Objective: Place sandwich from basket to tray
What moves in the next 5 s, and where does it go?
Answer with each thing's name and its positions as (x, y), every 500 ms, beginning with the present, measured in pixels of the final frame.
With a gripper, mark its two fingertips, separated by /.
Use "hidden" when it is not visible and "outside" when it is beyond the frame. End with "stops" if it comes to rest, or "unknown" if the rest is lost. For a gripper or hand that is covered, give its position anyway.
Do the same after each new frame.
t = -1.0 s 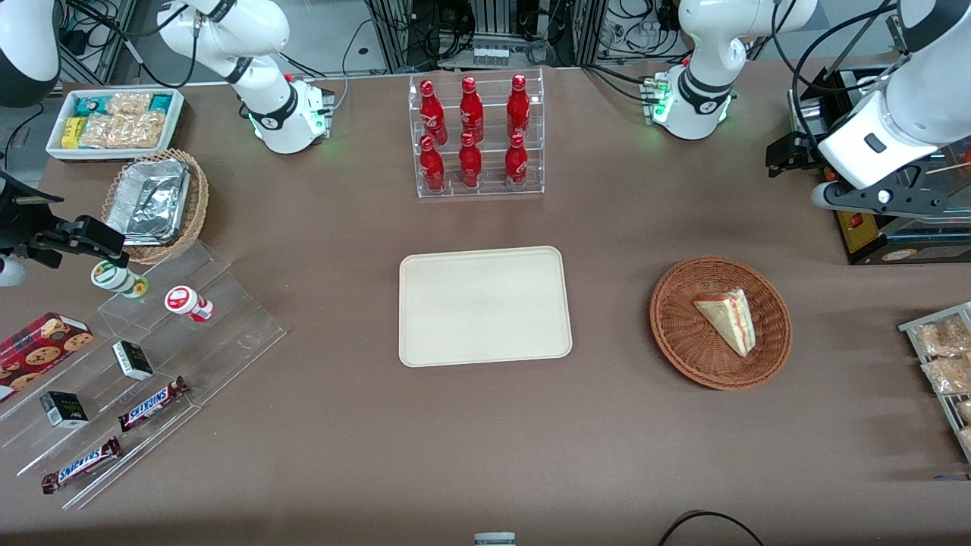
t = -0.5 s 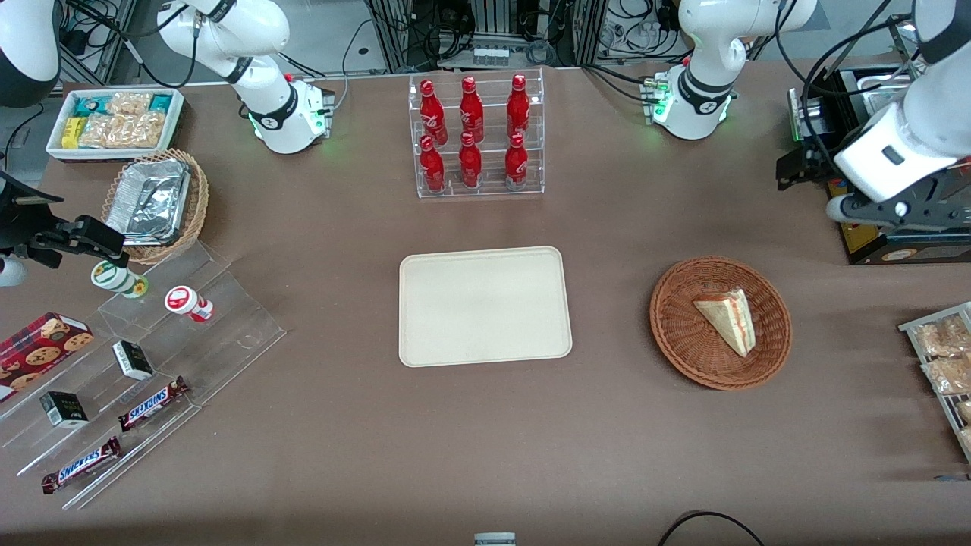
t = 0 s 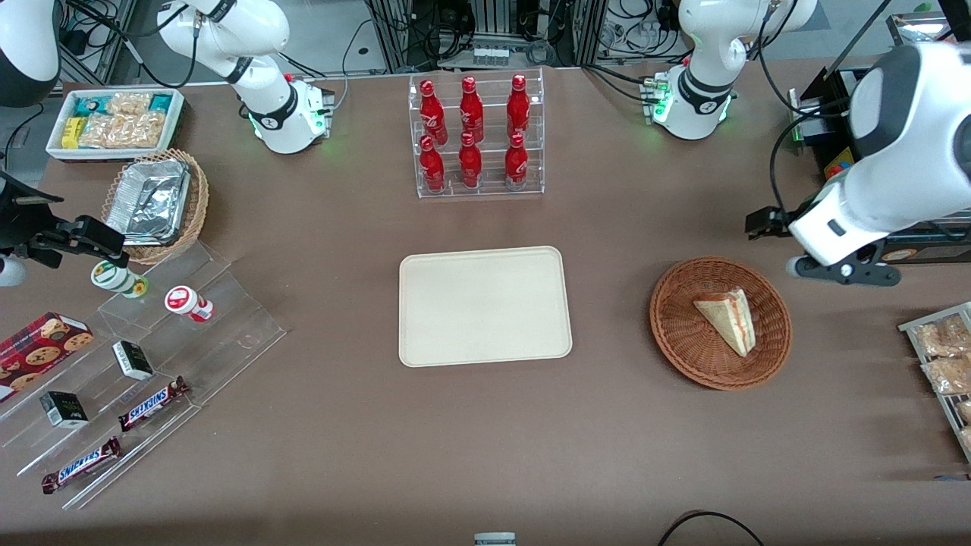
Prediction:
triangular sandwich: (730, 318) (730, 318) (730, 318) (730, 318) (730, 318) (723, 311) (717, 304) (643, 300) (554, 294) (502, 294) (488, 299)
gripper: (753, 235)/(809, 241) (729, 271)/(778, 275) (729, 300)/(768, 283) (721, 304)/(755, 283) (718, 314)/(751, 293) (723, 308)/(738, 297) (719, 291)/(727, 287) (643, 276)/(650, 275) (549, 268)/(555, 267) (495, 272)/(501, 271) (483, 281)/(489, 279)

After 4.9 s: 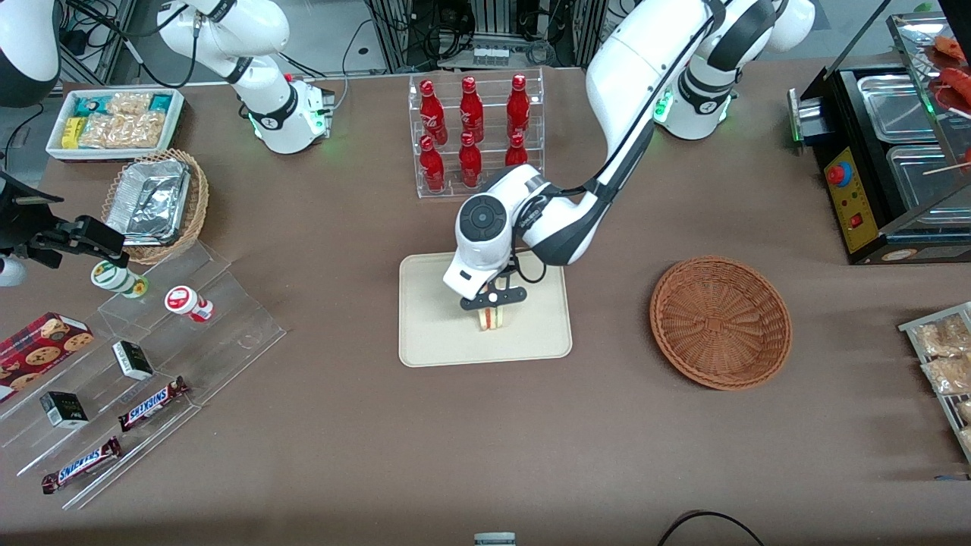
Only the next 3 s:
gripper: (484, 281)/(491, 279) (483, 284)/(491, 283) (466, 285)/(502, 276) (482, 276)/(528, 265) (582, 278)/(633, 274) (671, 249)/(726, 253) (748, 202)/(807, 208)

